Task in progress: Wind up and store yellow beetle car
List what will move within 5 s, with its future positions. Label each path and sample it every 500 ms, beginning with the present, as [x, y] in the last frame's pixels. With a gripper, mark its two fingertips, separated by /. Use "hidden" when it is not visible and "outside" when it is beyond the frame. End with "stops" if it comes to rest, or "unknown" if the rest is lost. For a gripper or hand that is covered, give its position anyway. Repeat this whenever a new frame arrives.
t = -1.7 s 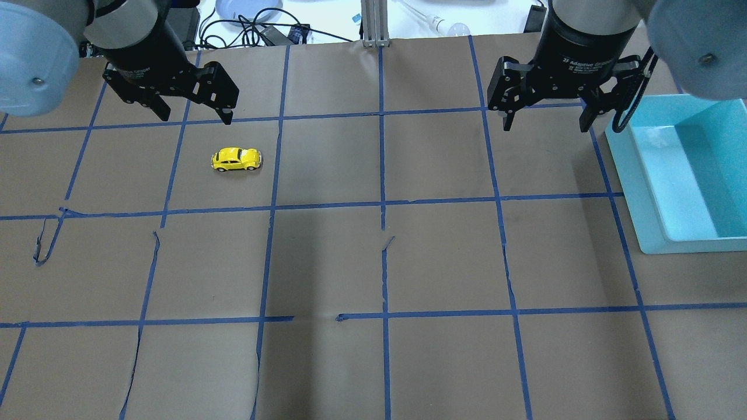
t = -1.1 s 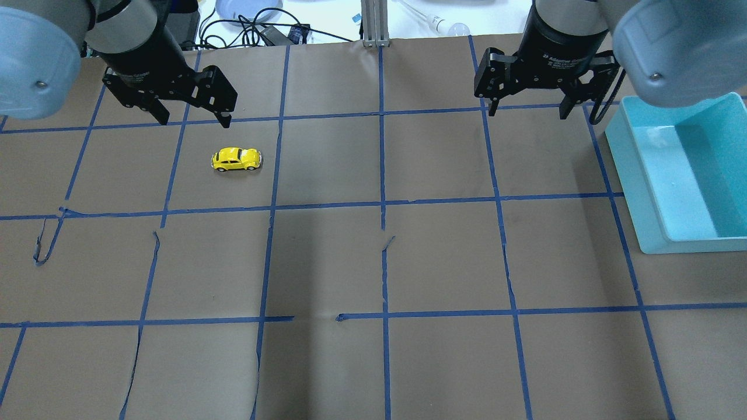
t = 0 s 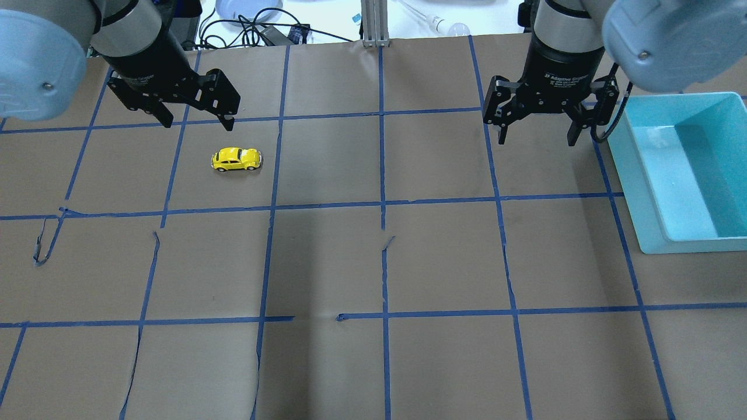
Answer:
robot's left gripper: [174, 125]/[229, 126] [175, 126]/[230, 127] [174, 125]/[229, 126] [176, 126]/[231, 111] [194, 144]/[232, 109] [206, 163]/[226, 125] [222, 165]/[231, 129] [236, 168]/[241, 136] [234, 172]/[239, 142] [235, 172]/[239, 145] [245, 163]/[246, 149]
robot's right gripper: [505, 134]/[568, 136] [493, 106]/[553, 103] [480, 114]/[536, 111] [487, 124]/[544, 120] [488, 100]/[546, 96] [489, 93]/[548, 88] [491, 99]/[551, 98] [489, 104]/[549, 101] [498, 109]/[560, 105] [472, 112]/[531, 116] [502, 109]/[564, 105]

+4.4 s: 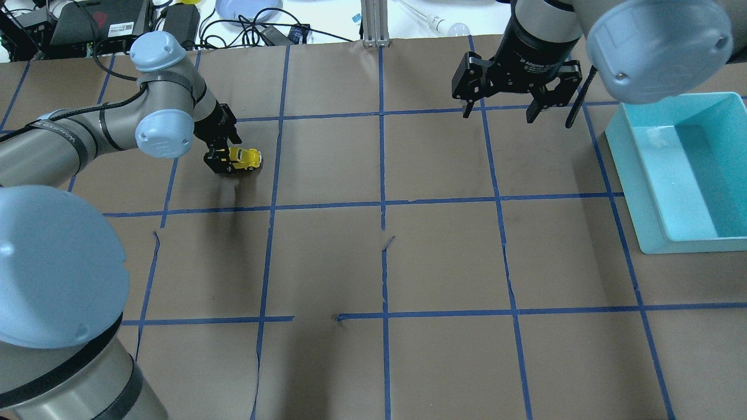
yellow beetle toy car: [236, 160] [241, 155] [251, 152] [266, 154] [267, 157] [267, 160] [260, 162] [244, 163] [234, 165] stops
robot's left gripper: [235, 173]/[239, 145] [244, 165]/[245, 149] [252, 155]/[253, 140] [271, 159]/[272, 145] [272, 163]/[274, 149] [269, 166]/[272, 151] [262, 167]/[265, 153] [248, 168]/[251, 154] [238, 171]/[241, 157] [228, 173]/[232, 158] [223, 174]/[226, 160]
robot's right gripper: [469, 113]/[528, 117] [501, 110]/[563, 106] [494, 87]/[554, 82] [484, 101]/[542, 100] [493, 120]/[553, 115] [496, 116]/[552, 102] [476, 112]/[533, 116] [484, 143]/[543, 146] [502, 144]/[560, 131] [487, 117]/[543, 108] [457, 116]/[511, 127]

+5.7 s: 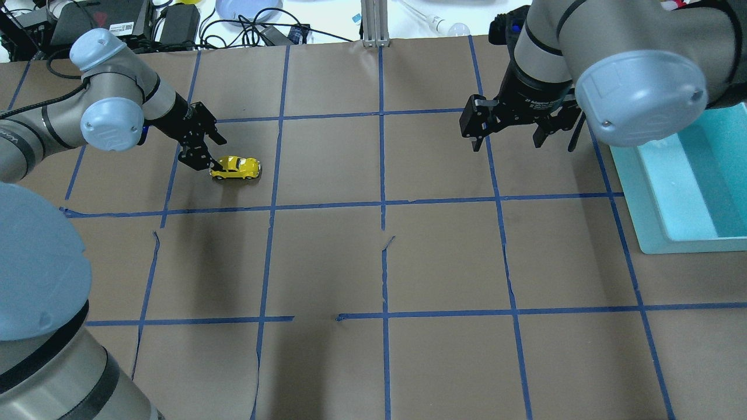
yellow beetle toy car: [235, 168] [323, 168] [411, 169] [483, 169] [497, 170] stops
robot's left gripper: [221, 169]/[225, 145] [217, 148]/[227, 122] [153, 115]/[199, 89] [165, 120]/[219, 98] [166, 126]/[222, 117] [154, 121]/[211, 121] [154, 125]/[211, 125] [155, 128]/[212, 129] [156, 134]/[213, 134] stops
robot's right gripper: [478, 146]/[534, 142] [485, 133]/[542, 128] [483, 129]/[539, 125] [482, 128]/[539, 126] [489, 140]/[546, 136] [490, 147]/[543, 143] [480, 162]/[523, 146] [487, 178]/[511, 146] [492, 175]/[493, 137] [491, 171]/[484, 135] [493, 175]/[485, 141]

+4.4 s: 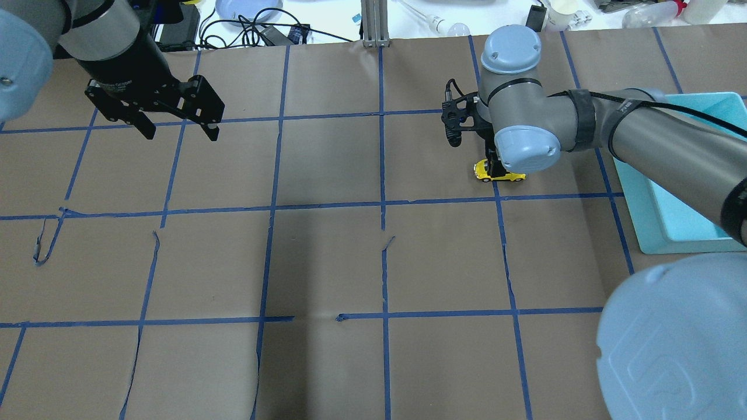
yellow beetle toy car: [500, 170] [500, 170] [500, 170] [500, 169] [514, 155] [547, 121] [609, 113] [670, 124] [697, 142] [690, 164] [680, 176]
robot's right gripper: [492, 171]/[484, 135] [492, 175]/[484, 140] [500, 185]/[492, 151] [501, 182]/[495, 157] [504, 164]/[501, 147] [537, 128]/[533, 109] [603, 119]/[598, 100] [674, 132]/[666, 113] [712, 148]/[702, 130] [692, 170]/[684, 153] [684, 183]/[676, 166]

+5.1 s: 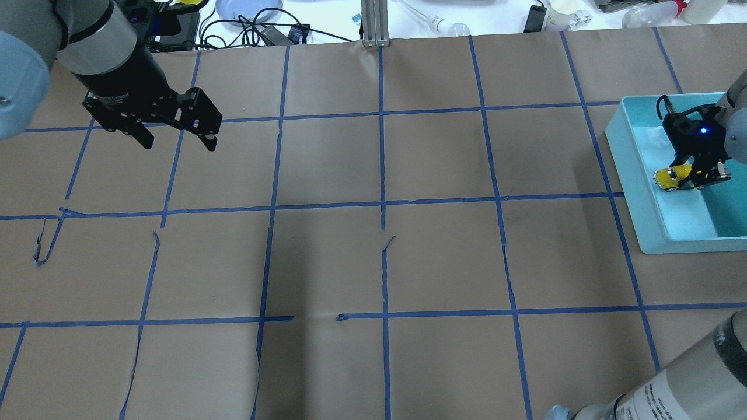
robot's left gripper: [154, 145]/[212, 146] [154, 146]/[211, 146] [153, 147]/[210, 147] [153, 146]/[210, 146] [153, 146]/[210, 146] [152, 145]/[209, 145] [151, 144]/[209, 144] [149, 138]/[207, 138] [155, 142]/[213, 142] [167, 141]/[224, 140] [170, 141]/[226, 139]
robot's right gripper: [684, 183]/[676, 166] [709, 173]/[693, 137] outside/[734, 104] outside outside outside [671, 104]/[662, 51] [562, 118]/[576, 66] [502, 130]/[536, 84] [477, 134]/[526, 97] [452, 130]/[512, 108]

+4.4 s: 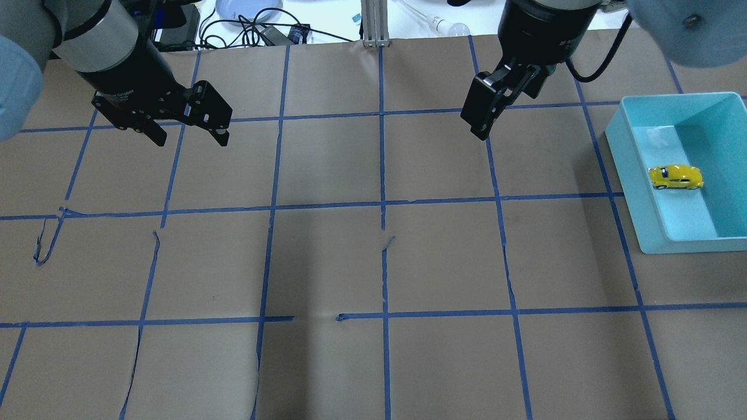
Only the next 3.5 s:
robot's right gripper: [480, 134]/[527, 96] [454, 131]/[513, 107] [447, 122]/[510, 109] [453, 109]/[518, 101] [483, 94]/[546, 89] stops

